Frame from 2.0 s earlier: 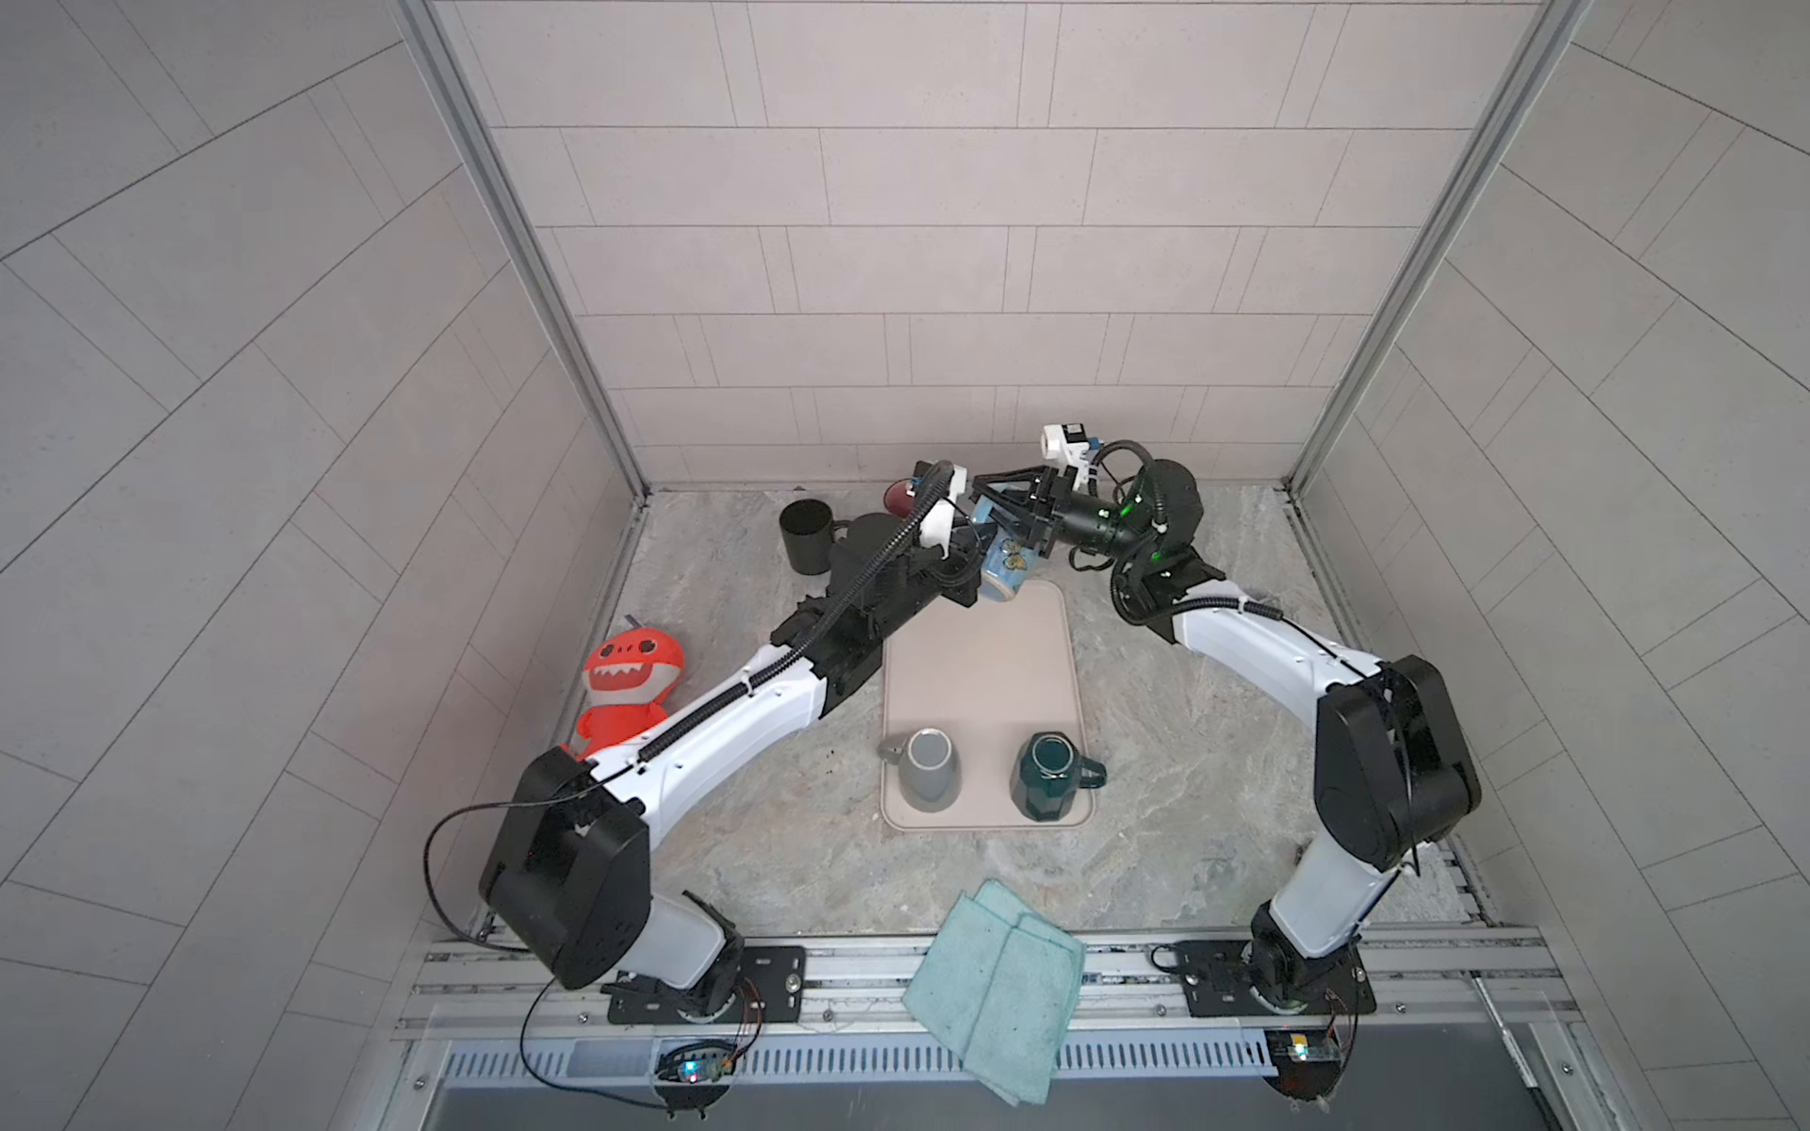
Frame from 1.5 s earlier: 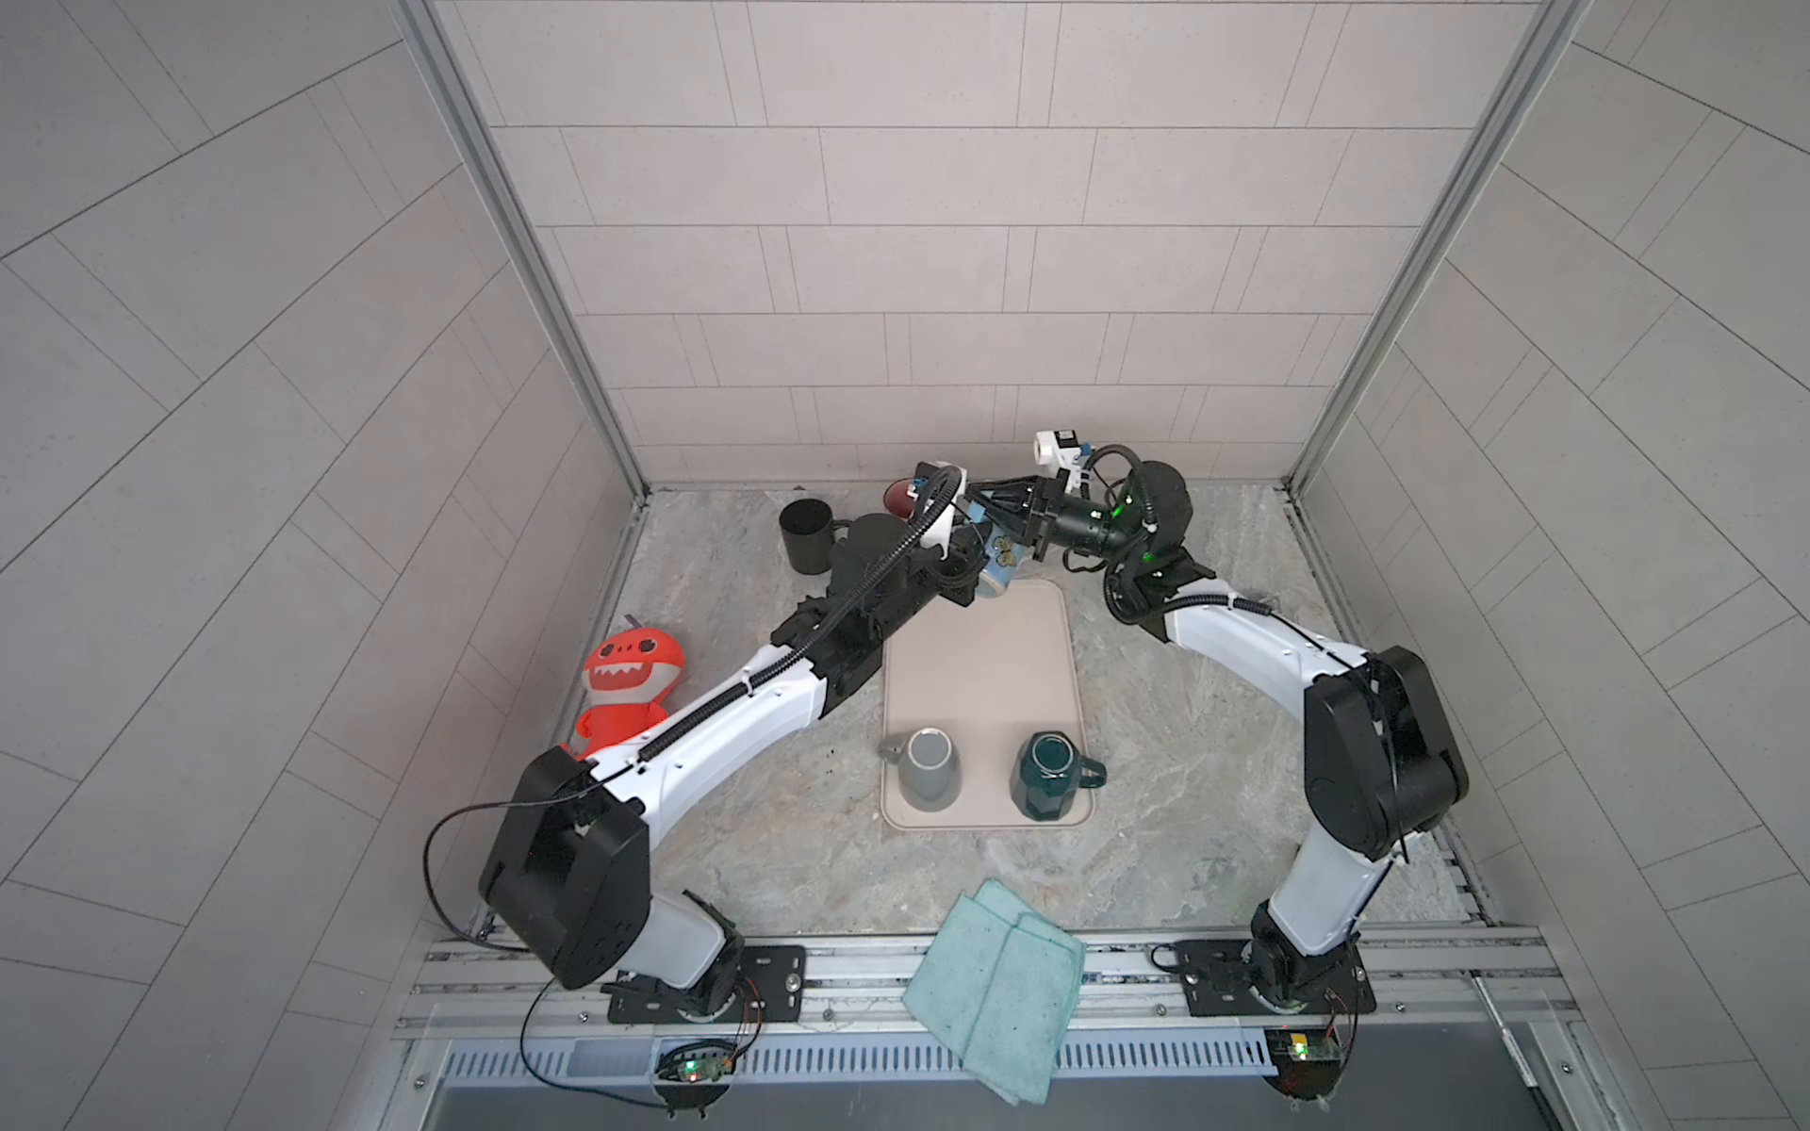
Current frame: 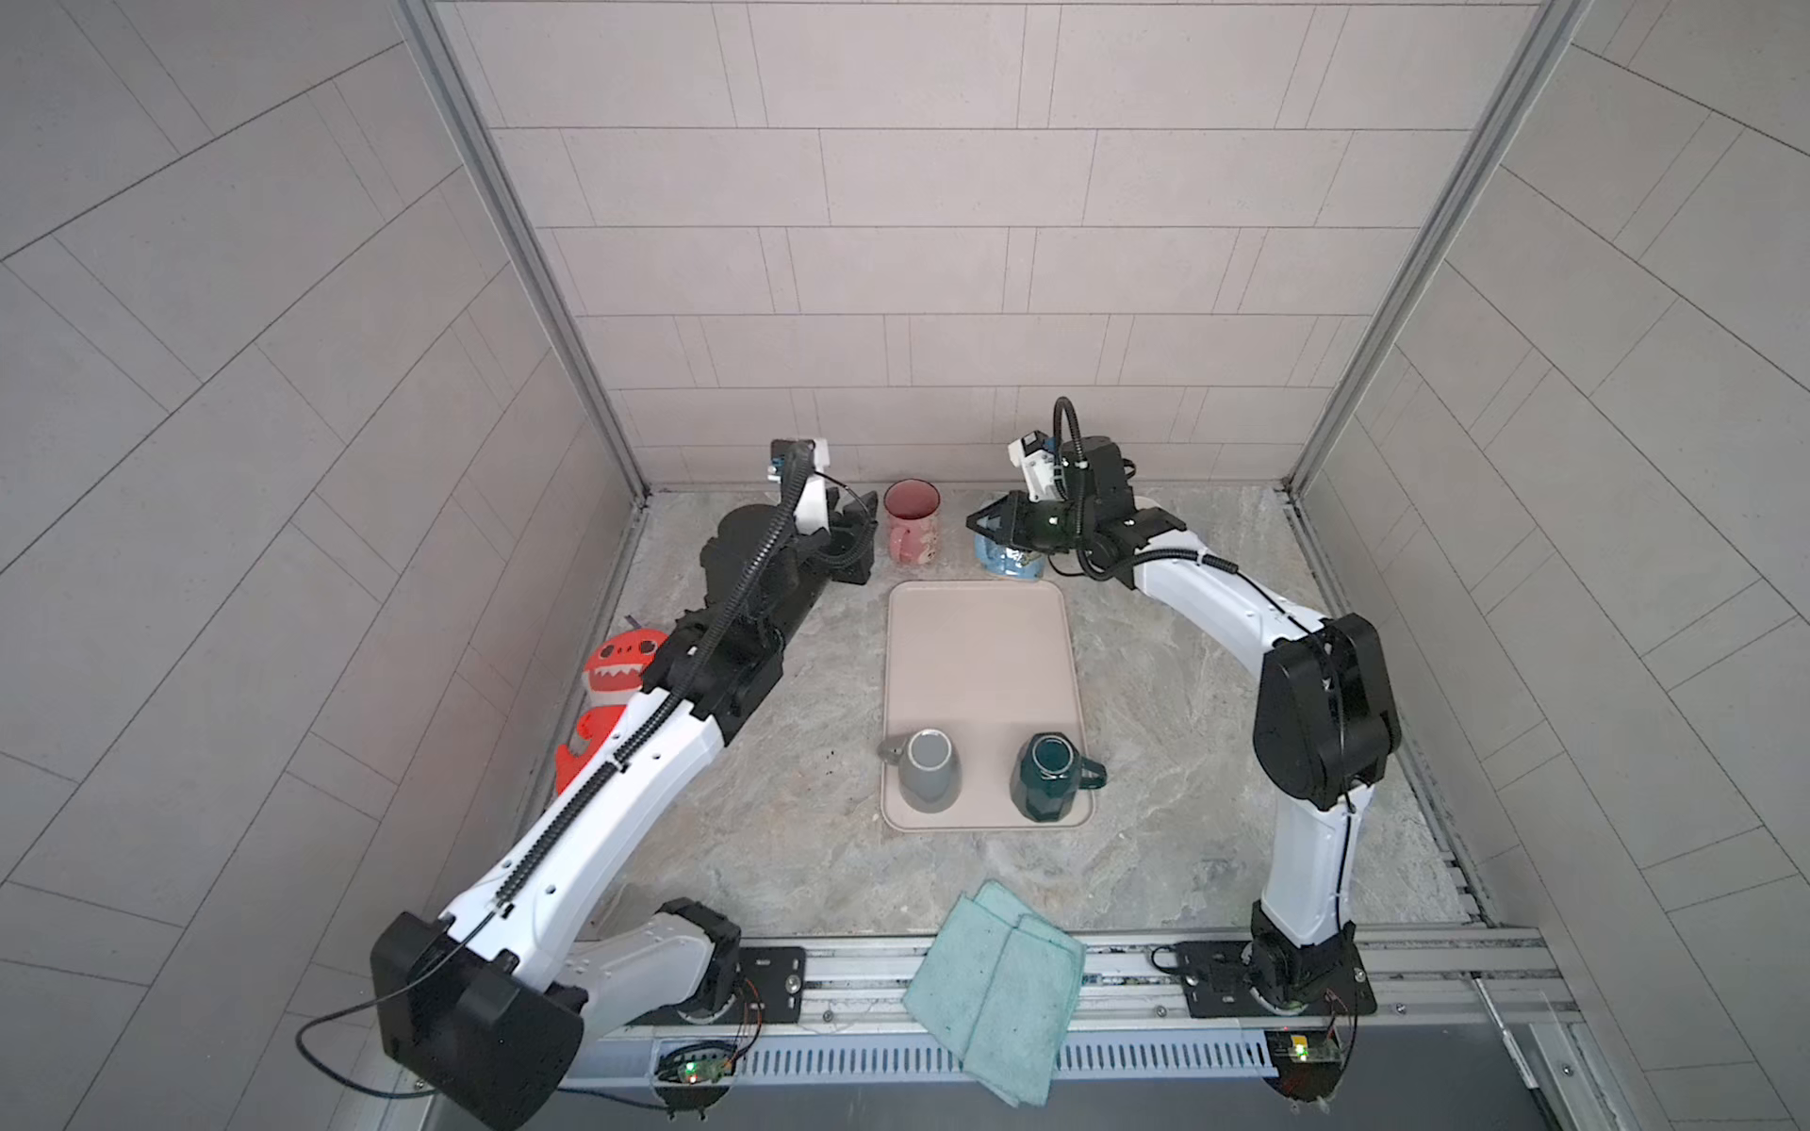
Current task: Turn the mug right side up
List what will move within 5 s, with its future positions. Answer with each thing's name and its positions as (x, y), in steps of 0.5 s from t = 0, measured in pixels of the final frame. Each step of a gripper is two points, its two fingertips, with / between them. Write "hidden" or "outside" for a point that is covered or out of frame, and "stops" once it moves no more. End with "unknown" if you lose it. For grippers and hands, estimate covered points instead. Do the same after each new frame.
blue mug with yellow interior: (1010, 546) (1022, 535) (1033, 526) (1041, 523) (1049, 524) stops
right gripper: (964, 517)/(970, 526) (975, 514)/(981, 522) (986, 510)/(992, 518) (996, 508)/(1002, 517) (1003, 514)/(1009, 522) (1008, 518)/(1013, 527) (1006, 525)/(1021, 526) (1001, 533)/(1031, 524) (1007, 540)/(1042, 529) (1037, 540)/(1064, 531) (1059, 566)/(1086, 568)

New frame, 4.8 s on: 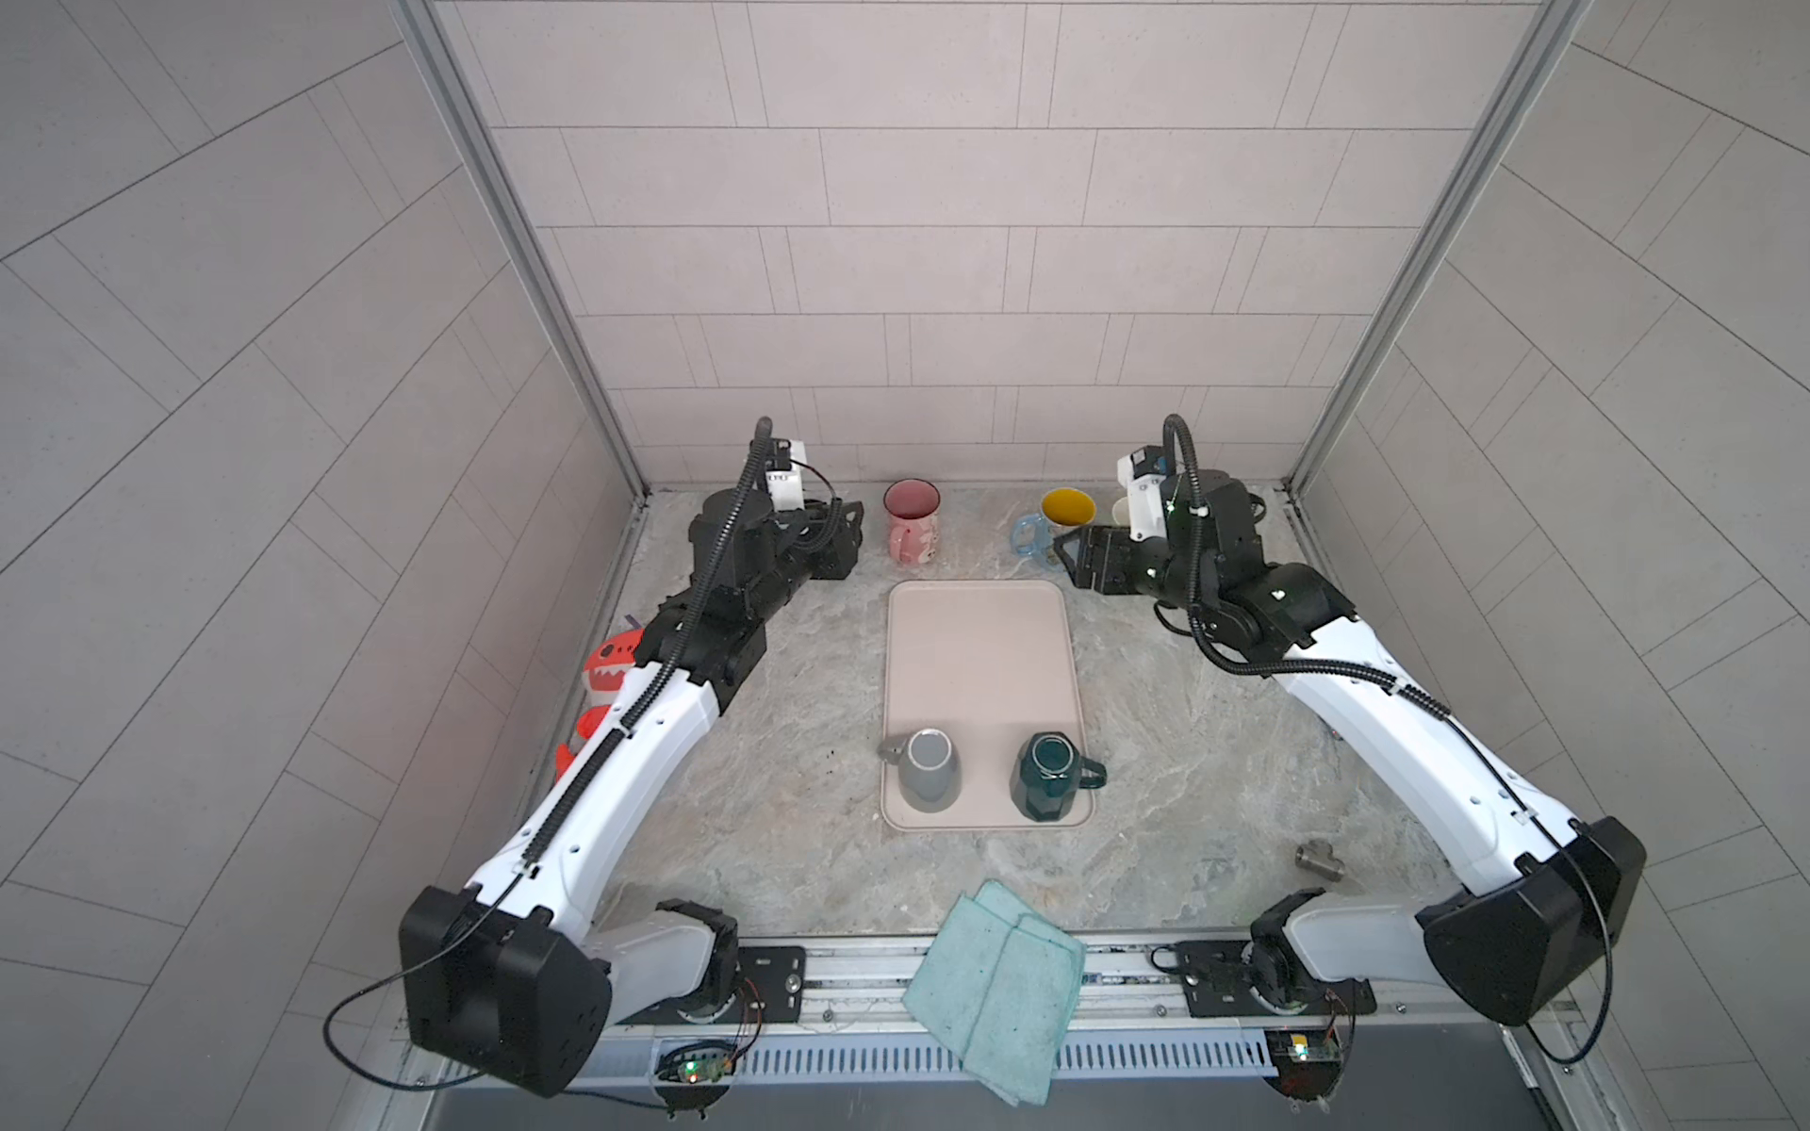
right gripper: (1055, 540)/(1077, 532) (1066, 606)/(1099, 622) (1077, 671)/(1120, 713) (1084, 728)/(1133, 789) (1075, 746)/(1114, 806) (1072, 745)/(1096, 787) (1069, 744)/(1077, 769) (1064, 740)/(1077, 771) (1060, 737)/(1076, 771) (1058, 736)/(1071, 765) (1057, 740)/(1065, 757)

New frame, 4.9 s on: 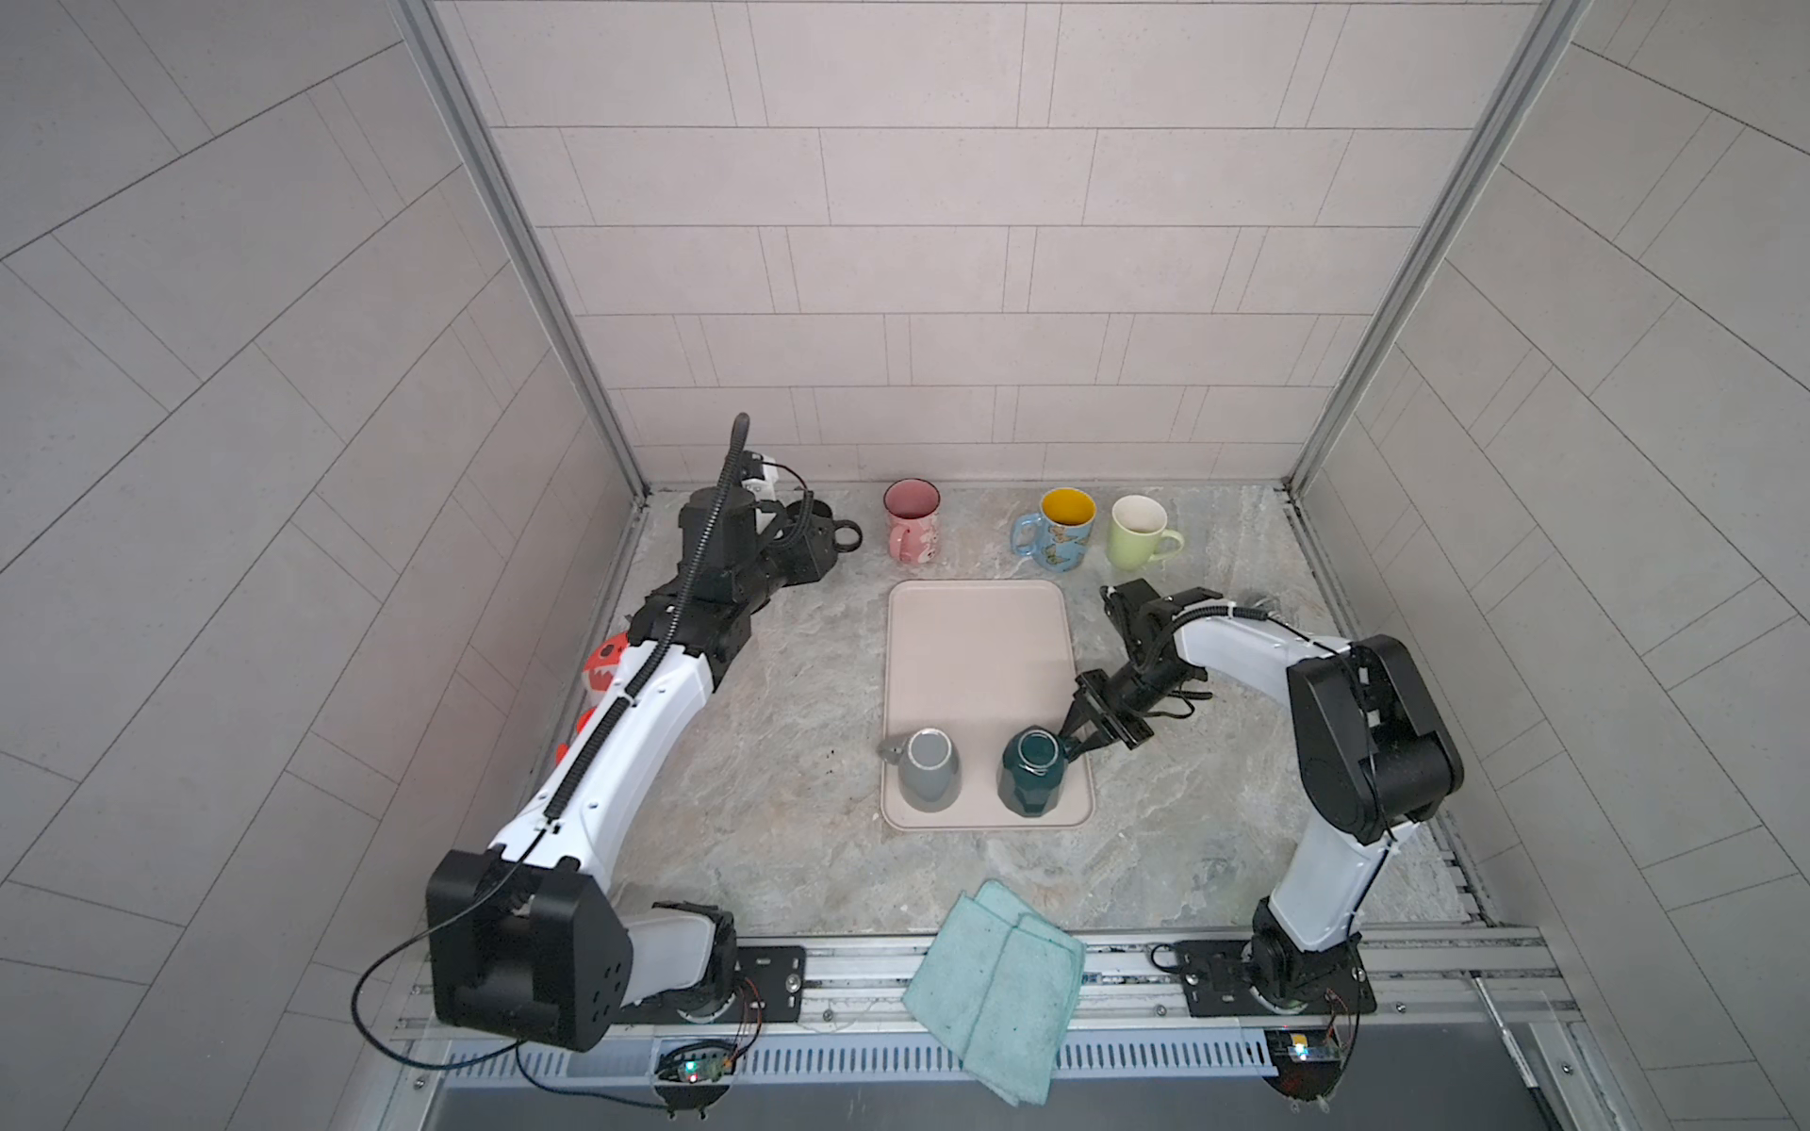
dark green mug: (1035, 769) (1035, 771) (1035, 767) (1039, 753) (1046, 736) (1048, 724) (1039, 702) (1028, 645) (1010, 624) stops
left gripper: (829, 515)/(812, 509) (829, 515)/(812, 509) (827, 515)/(810, 509) (826, 515)/(809, 509) (826, 515)/(809, 509) (827, 514)/(811, 508) (840, 513)/(826, 505) (880, 486)/(871, 478) (943, 500)/(939, 490) (978, 539)/(979, 529) (980, 571)/(987, 559)
right gripper: (1058, 741)/(1066, 758) (1054, 739)/(1062, 752) (1050, 729)/(1059, 739) (1043, 711)/(1052, 720) (1033, 690)/(1042, 698) (1022, 676)/(1031, 684) (1009, 656)/(1018, 664) (999, 605)/(1006, 614) (979, 607)/(984, 616) (969, 629)/(975, 638) (966, 627)/(972, 635)

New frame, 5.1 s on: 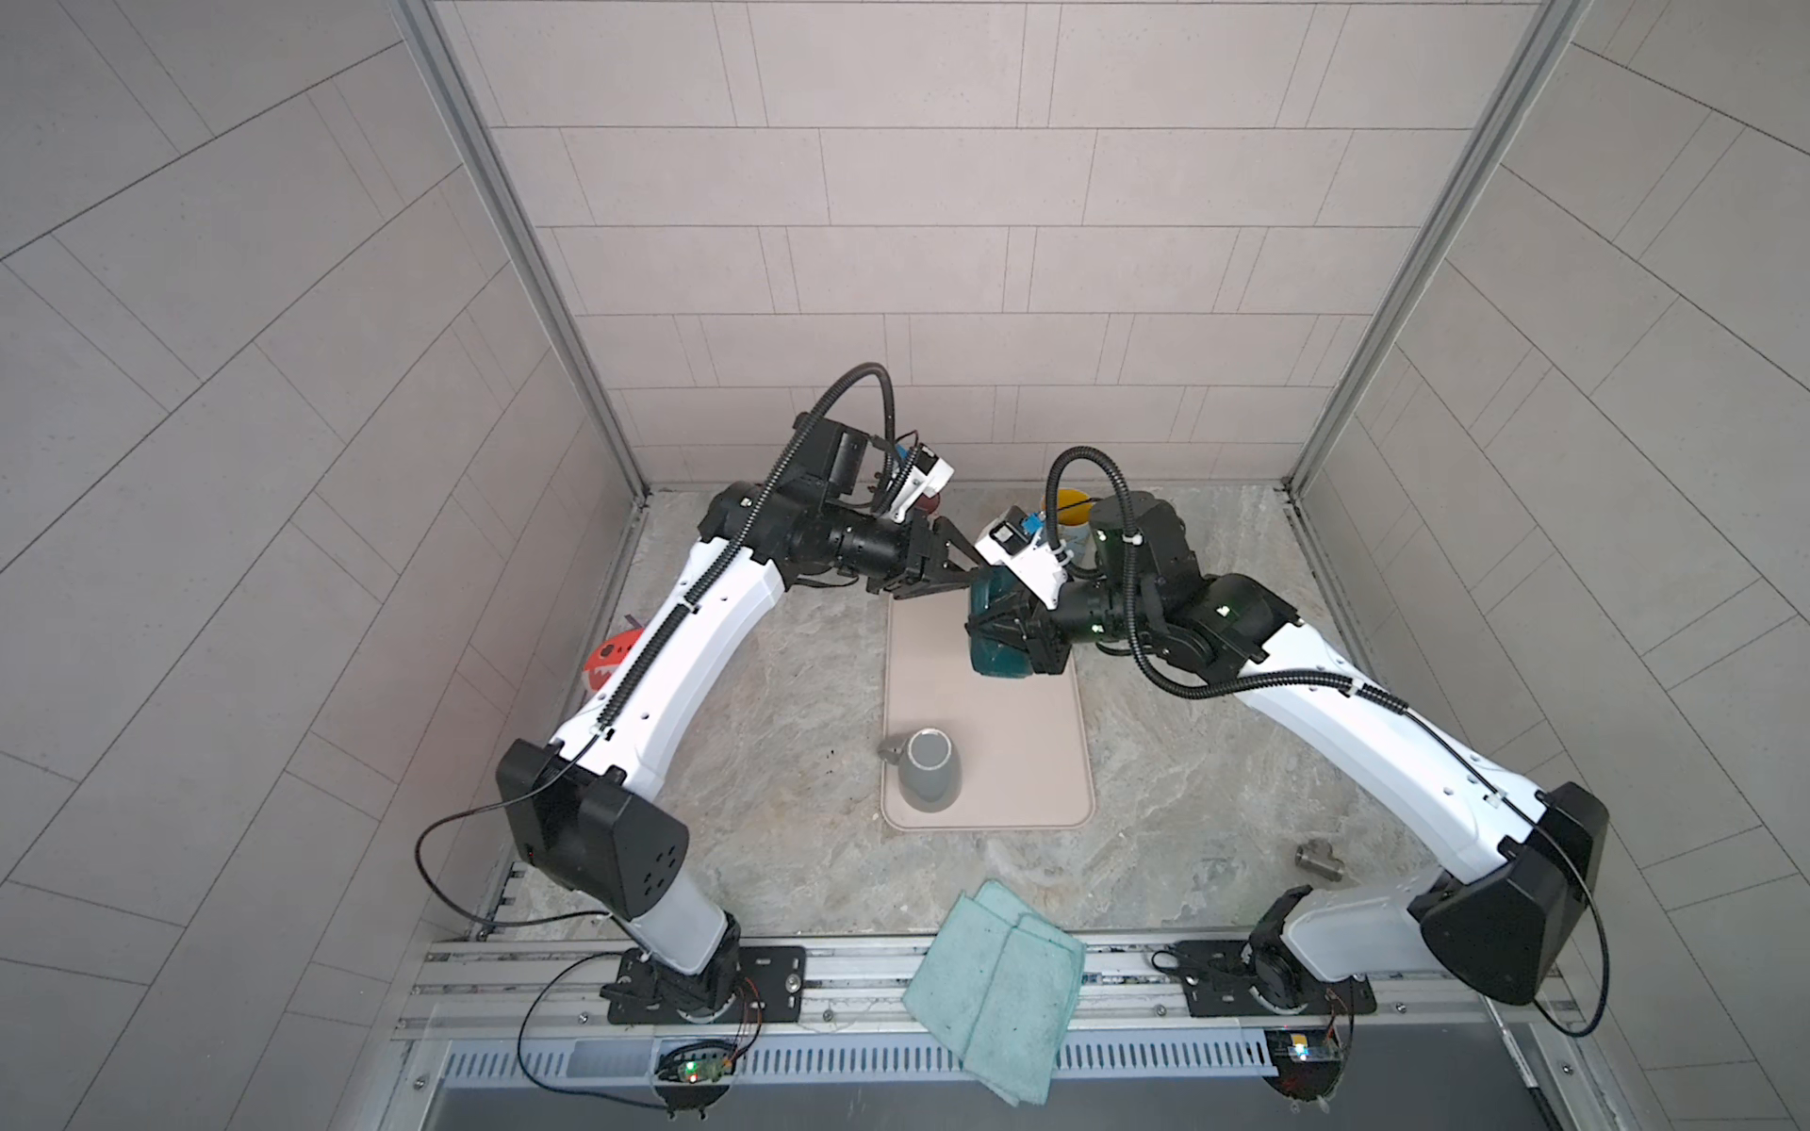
right gripper: (964, 625)/(970, 633) (959, 625)/(964, 633) (956, 633)/(961, 642) (956, 633)/(961, 642) (957, 632)/(963, 641) (959, 630)/(964, 638) (959, 624)/(966, 633) (962, 612)/(972, 625) (965, 606)/(977, 625) (969, 599)/(983, 624) (997, 594)/(1003, 609)

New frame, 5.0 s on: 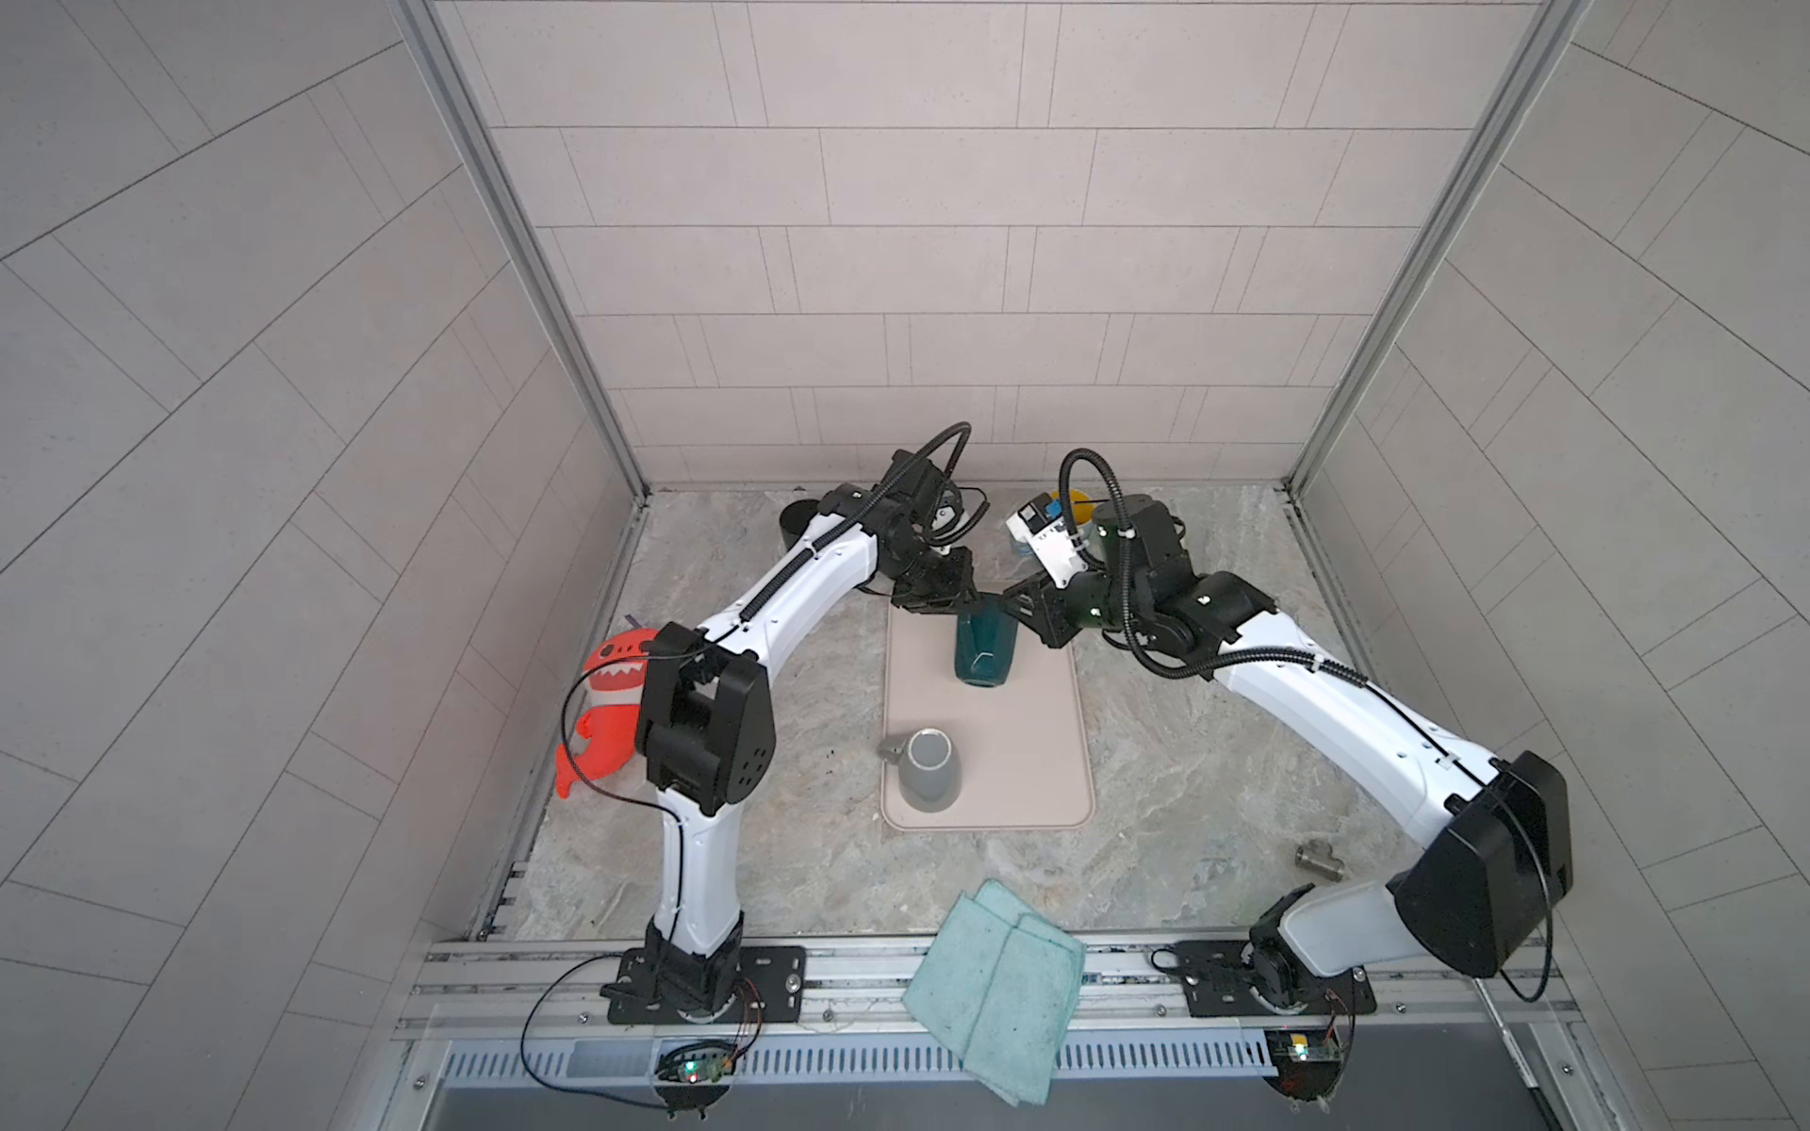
dark green mug: (984, 639) (943, 619) (871, 611) (829, 606) (786, 601) (769, 597) (775, 595) (784, 598) stops
left gripper: (981, 605)/(987, 597) (942, 595)/(945, 585) (874, 597)/(871, 585) (835, 603)/(829, 597) (797, 609)/(786, 608) (780, 615)/(769, 615) (784, 618)/(773, 618) (792, 623)/(781, 623) stops

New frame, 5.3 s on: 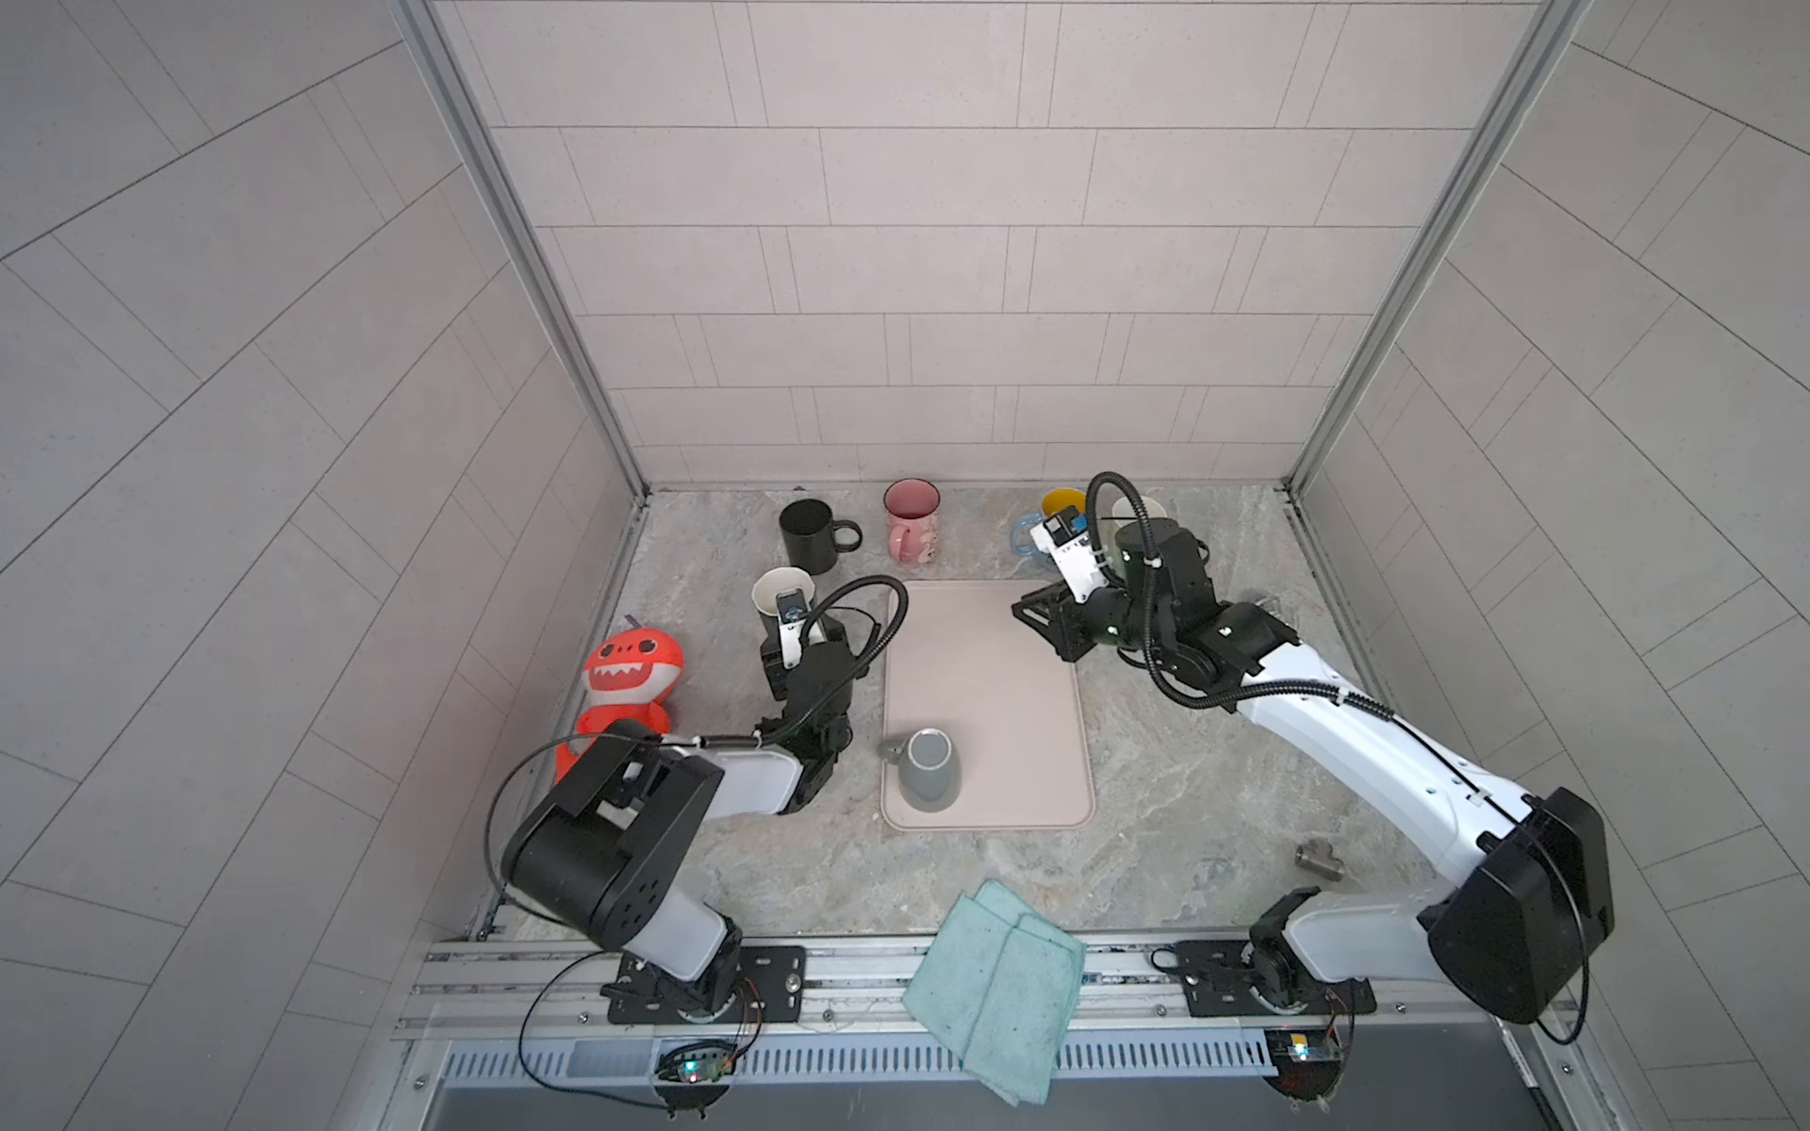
left gripper: (812, 628)/(766, 636) (840, 642)/(735, 670) (850, 674)/(782, 696) (866, 689)/(829, 714) (879, 692)/(854, 722) (887, 705)/(863, 737) (897, 721)/(877, 750) (899, 728)/(879, 757) (906, 735)/(888, 763) (911, 746)/(896, 772) (911, 755)/(905, 769)

